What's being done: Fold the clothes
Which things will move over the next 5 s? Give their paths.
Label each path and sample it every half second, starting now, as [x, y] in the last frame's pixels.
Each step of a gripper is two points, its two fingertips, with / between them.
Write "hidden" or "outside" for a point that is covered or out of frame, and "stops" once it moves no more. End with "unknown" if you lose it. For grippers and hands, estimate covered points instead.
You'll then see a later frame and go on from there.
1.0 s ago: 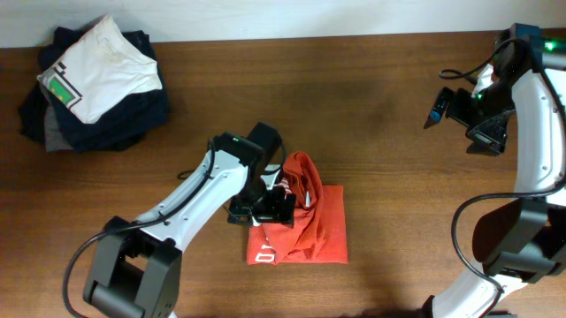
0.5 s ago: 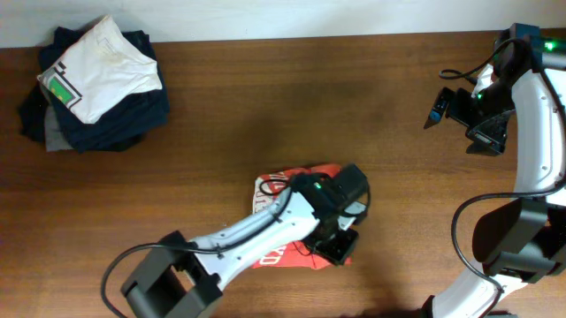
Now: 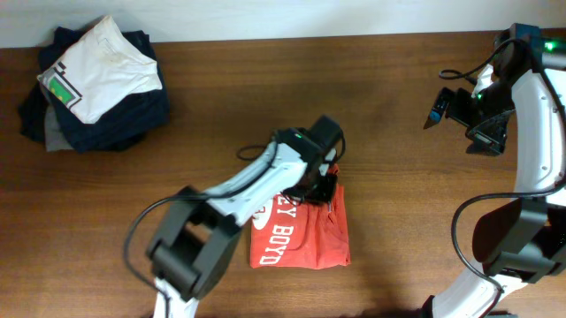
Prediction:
red T-shirt with white lettering: [300, 222] [319, 229] [295, 200] [228, 123] [138, 53] [96, 60] stops
robot's left gripper: [314, 197]/[319, 199] [284, 181]/[324, 190] [295, 222]/[313, 224] [197, 123]/[199, 123] [91, 45]/[93, 44] [13, 50]/[38, 38] [69, 69]/[95, 62] [113, 206]/[171, 200] [156, 228]/[207, 240] [158, 203]/[201, 203] [157, 203]/[200, 203]

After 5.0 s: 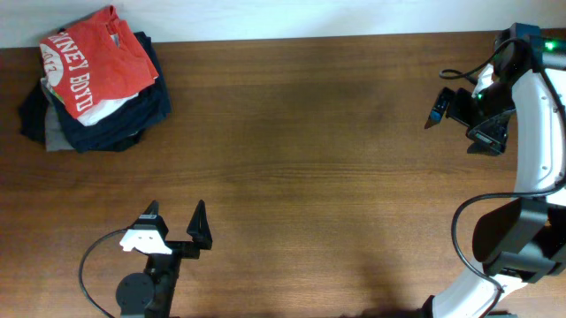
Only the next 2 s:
robot's right gripper: [426, 127]/[466, 150] [443, 138]/[502, 149] [394, 189]/[435, 185] [391, 194]/[433, 190] [390, 194]/[434, 190]

